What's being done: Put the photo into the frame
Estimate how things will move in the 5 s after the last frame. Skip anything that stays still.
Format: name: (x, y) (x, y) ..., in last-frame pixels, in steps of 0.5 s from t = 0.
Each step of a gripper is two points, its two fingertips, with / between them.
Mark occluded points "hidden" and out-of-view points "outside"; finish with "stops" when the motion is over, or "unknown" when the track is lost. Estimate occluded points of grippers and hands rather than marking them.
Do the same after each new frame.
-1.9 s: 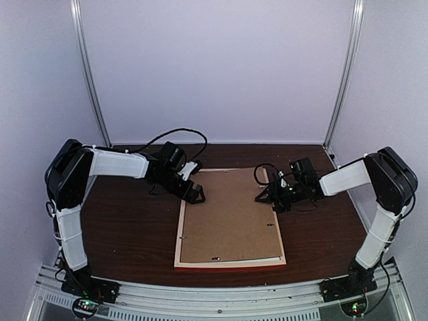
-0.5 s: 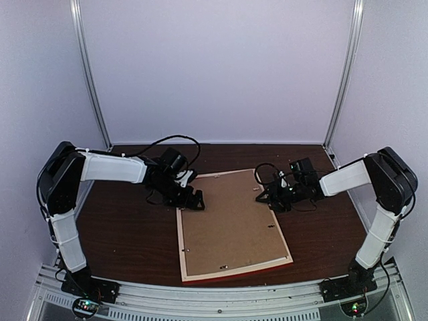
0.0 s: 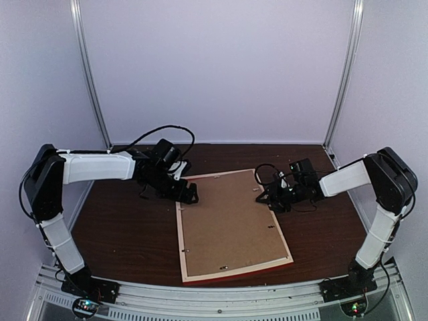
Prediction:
robot's left gripper: (176, 197)/(198, 201) (175, 205)/(196, 211) (176, 208)/(197, 213) (179, 207)/(199, 215) (180, 205)/(200, 214) (180, 207)/(200, 215) (183, 212)/(203, 217) (183, 210)/(203, 214) (182, 228)/(202, 237) (178, 243)/(200, 255) (181, 246)/(202, 258)

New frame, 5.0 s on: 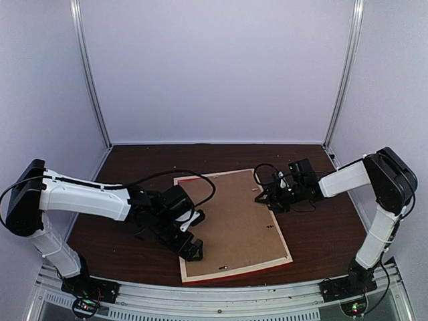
robot's left gripper: (180, 246)/(201, 258) (183, 250)/(204, 262) (185, 254)/(206, 265) (184, 252)/(205, 264) (168, 220)/(192, 229) (160, 215)/(183, 222) (162, 216)/(185, 222) (165, 215)/(186, 221) (170, 217)/(187, 221) (172, 215)/(189, 220) (169, 206)/(190, 211)
robot's right gripper: (255, 200)/(262, 206) (255, 200)/(262, 206) (255, 200)/(262, 206) (255, 201)/(262, 207) (252, 203)/(260, 207) (252, 204)/(262, 208) (254, 204)/(266, 207) (260, 203)/(273, 205) (262, 205)/(273, 206) (263, 210)/(272, 211) (266, 210)/(270, 211)

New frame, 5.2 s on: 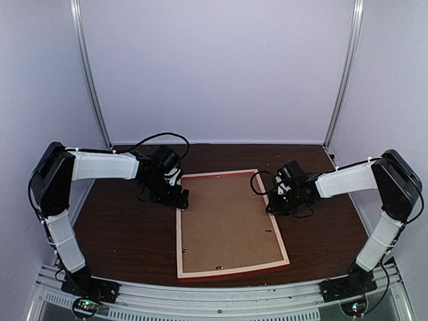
robot's left gripper: (166, 202)/(187, 207) (171, 201)/(188, 207) (173, 204)/(185, 208) (177, 203)/(185, 206) (173, 200)/(188, 203) (168, 196)/(184, 200) (169, 197)/(185, 201) (169, 201)/(185, 204) (171, 204)/(187, 207) (175, 201)/(191, 204) (179, 200)/(190, 203)

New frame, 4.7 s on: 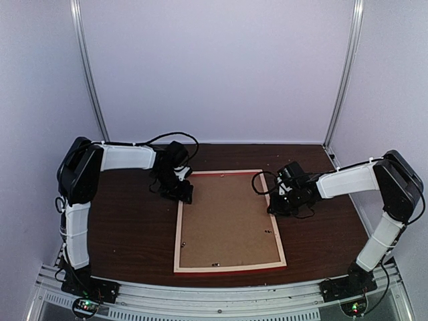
robot's left gripper: (177, 200)/(191, 203) (179, 200)/(189, 202) (179, 199)/(187, 200) (180, 199)/(187, 199) (180, 198)/(188, 198) (180, 198)/(184, 198) (179, 198)/(184, 197) (176, 200)/(190, 198) (174, 200)/(189, 200) (175, 199)/(187, 200) (176, 198)/(182, 199)

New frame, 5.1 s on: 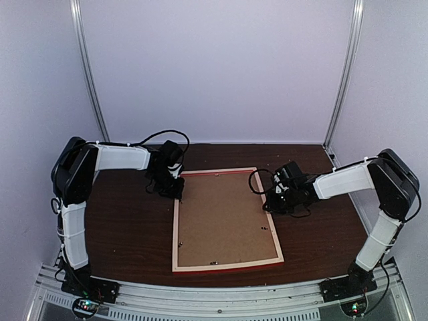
robot's left gripper: (176, 198)/(181, 199) (175, 201)/(180, 201) (172, 206)/(179, 208) (172, 210)/(182, 213) (172, 195)/(187, 198) (164, 207)/(180, 212) (167, 227)/(183, 238) (167, 231)/(181, 241) (170, 234)/(180, 241) (171, 235)/(178, 240) (170, 232)/(182, 240)

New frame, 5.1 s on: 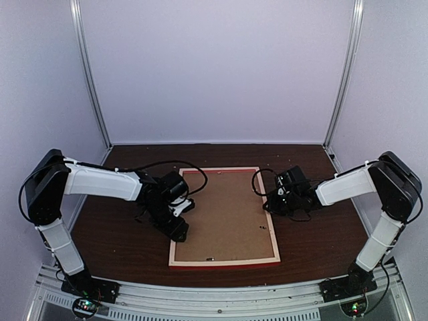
robot's left gripper: (170, 231)/(184, 240) (165, 218)/(180, 223) (173, 216)/(180, 217) (173, 214)/(178, 215) stops
robot's right gripper: (264, 208)/(267, 209) (264, 208)/(267, 209) (263, 208)/(267, 210) (262, 213)/(269, 216) (254, 223)/(269, 225) (255, 238)/(270, 237) (256, 240)/(270, 238) (256, 242)/(270, 238) (260, 244)/(274, 239) (256, 243)/(270, 239) (255, 241)/(269, 239)

